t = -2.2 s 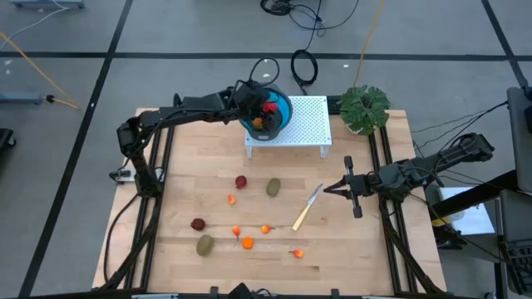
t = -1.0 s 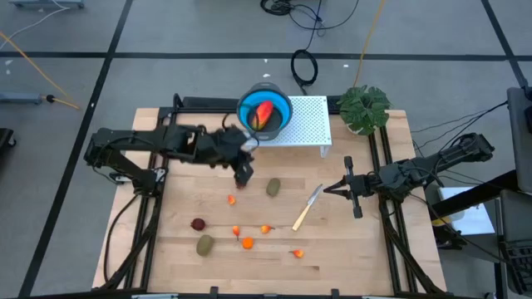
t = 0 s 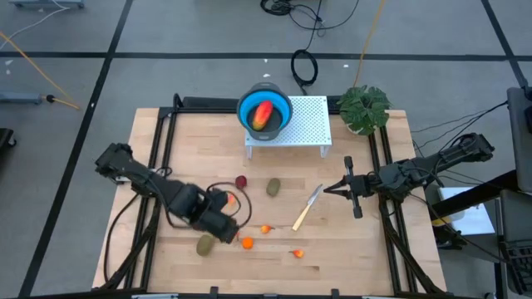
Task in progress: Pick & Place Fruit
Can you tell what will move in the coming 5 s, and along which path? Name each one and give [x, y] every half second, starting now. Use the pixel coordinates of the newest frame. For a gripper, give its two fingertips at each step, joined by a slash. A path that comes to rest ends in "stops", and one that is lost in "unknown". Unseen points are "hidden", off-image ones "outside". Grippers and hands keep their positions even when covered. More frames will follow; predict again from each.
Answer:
brown kiwi: [205, 245] hidden hidden hidden hidden hidden hidden [258, 235] [288, 218] [283, 216] [278, 214]
robot's left gripper: [215, 226]/[217, 227] [199, 239]/[209, 242] [194, 248]/[214, 252] [192, 243]/[212, 245] [199, 241]/[214, 242] [202, 245]/[214, 247] [222, 252]/[233, 249] [261, 230]/[269, 229] [295, 212]/[297, 223] [299, 204]/[292, 219] [285, 208]/[274, 226]
robot's right gripper: [324, 191]/[324, 191] [324, 191]/[324, 191] [324, 191]/[324, 191] [324, 191]/[324, 191] [324, 190]/[324, 190] [323, 186]/[323, 186] [323, 186]/[323, 186] [323, 187]/[323, 187] [324, 188]/[324, 188] [328, 195]/[328, 195] [336, 197]/[336, 197]

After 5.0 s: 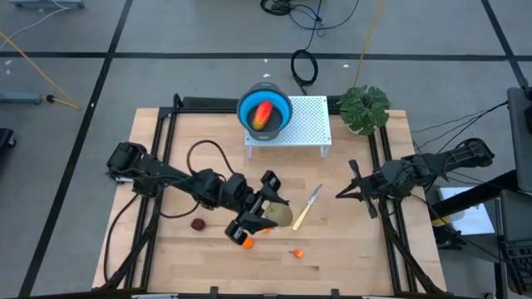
brown kiwi: [278, 214] [281, 203] [284, 192] [287, 170] [282, 136] [265, 109] [258, 106] [258, 109] hidden hidden hidden
robot's left gripper: [285, 208]/[274, 226] [262, 229]/[249, 247] [265, 224]/[251, 243] [297, 156]/[297, 164] [282, 127]/[289, 131] [264, 104]/[274, 108] [256, 101]/[266, 105] [255, 105]/[265, 109] [252, 103]/[262, 109] [254, 100]/[264, 104] [252, 98]/[262, 103]
robot's right gripper: [336, 197]/[336, 197] [345, 193]/[345, 193] [350, 191]/[350, 191] [352, 190]/[352, 190] [352, 190]/[352, 190] [353, 189]/[353, 189] [354, 188]/[354, 188] [344, 180]/[344, 180] [343, 172]/[343, 172] [339, 174]/[339, 174] [338, 174]/[338, 174]

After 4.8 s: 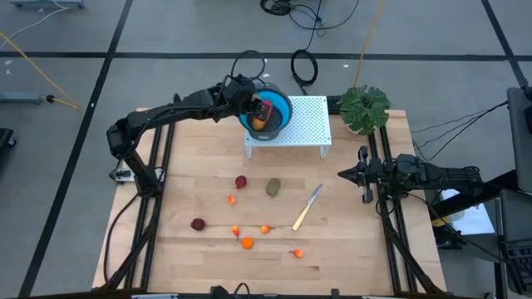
robot's left gripper: [252, 97]/[262, 102] [253, 101]/[263, 106] [254, 103]/[265, 109] [252, 90]/[266, 97] [265, 144]/[274, 154] [262, 190]/[268, 196] [264, 198]/[266, 201] [262, 195]/[262, 195] [253, 191]/[253, 191] [233, 184]/[233, 184] [218, 182]/[218, 182]
robot's right gripper: [338, 174]/[338, 174] [338, 174]/[338, 174] [338, 174]/[338, 174] [338, 174]/[338, 174] [338, 173]/[338, 173] [338, 173]/[338, 173] [338, 174]/[338, 174] [338, 173]/[338, 173] [330, 182]/[330, 182] [306, 186]/[306, 186] [286, 189]/[286, 189]

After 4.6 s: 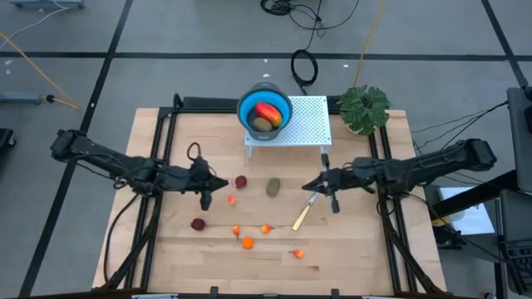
brown kiwi: [274, 187] [274, 187] [274, 187] [274, 187] [274, 187] hidden hidden [274, 187] [273, 186] [268, 182] [258, 174]
robot's left gripper: [229, 183]/[229, 183] [216, 182]/[216, 182] stops
robot's right gripper: [301, 188]/[301, 188] [283, 188]/[283, 188] [275, 189]/[275, 189] [276, 192]/[273, 186] [277, 192]/[271, 182] [276, 191]/[269, 181] [275, 190]/[268, 180] [275, 193]/[268, 183] [275, 193]/[270, 185] [265, 187]/[263, 176] [256, 174]/[255, 167]

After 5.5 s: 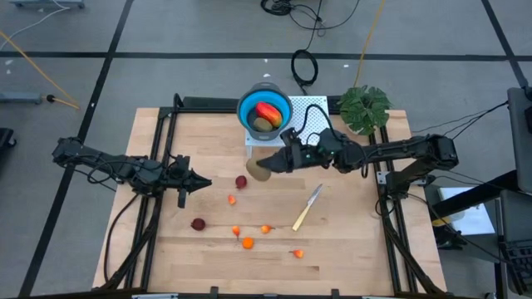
brown kiwi: [258, 169] [259, 169] [259, 154] [259, 139] [261, 129] [264, 125] [268, 121] [273, 114] [272, 109] [266, 117] [263, 118]
robot's left gripper: [212, 183]/[212, 183] [213, 183]/[213, 183] [213, 183]/[213, 184] [212, 183]/[212, 184] [212, 175]/[213, 176] [210, 157]/[211, 158] [212, 139]/[212, 140] [216, 136]/[216, 136] [216, 132]/[216, 133] [231, 113]/[236, 122] [245, 106]/[252, 117]
robot's right gripper: [257, 161]/[255, 164] [258, 159]/[255, 163] [259, 165]/[255, 157] [257, 161]/[256, 146] [259, 127]/[261, 114] [265, 112]/[269, 101] [265, 118]/[268, 107] [269, 116]/[272, 106] [268, 110]/[271, 100] [264, 118]/[265, 106] [259, 125]/[260, 112]

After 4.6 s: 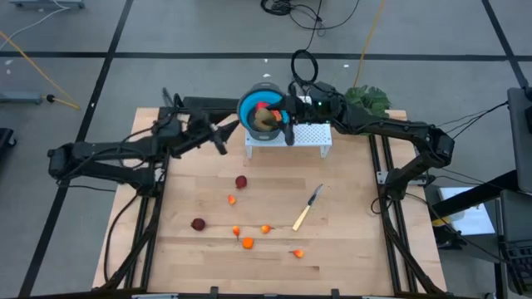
brown kiwi: [265, 119] [262, 118] [260, 118] [261, 118] [260, 119] [260, 117] [259, 114] [252, 106] [250, 106] [252, 109] [253, 111]
robot's left gripper: [235, 110]/[241, 120] [245, 105]/[252, 115] [248, 105]/[253, 113] [255, 109]/[261, 118] [260, 109]/[266, 118] [261, 112]/[265, 119] [259, 108]/[264, 116] [248, 92]/[255, 99] [251, 96]/[258, 104] [251, 101]/[257, 109] [251, 102]/[259, 113]
robot's right gripper: [263, 120]/[264, 109] [258, 124]/[259, 111] [257, 122]/[259, 110] [258, 122]/[260, 110] [258, 124]/[260, 112] [259, 124]/[260, 111] [266, 121]/[269, 103] [274, 125]/[277, 107] [285, 113]/[292, 93] [288, 110]/[297, 90] [288, 110]/[297, 91]

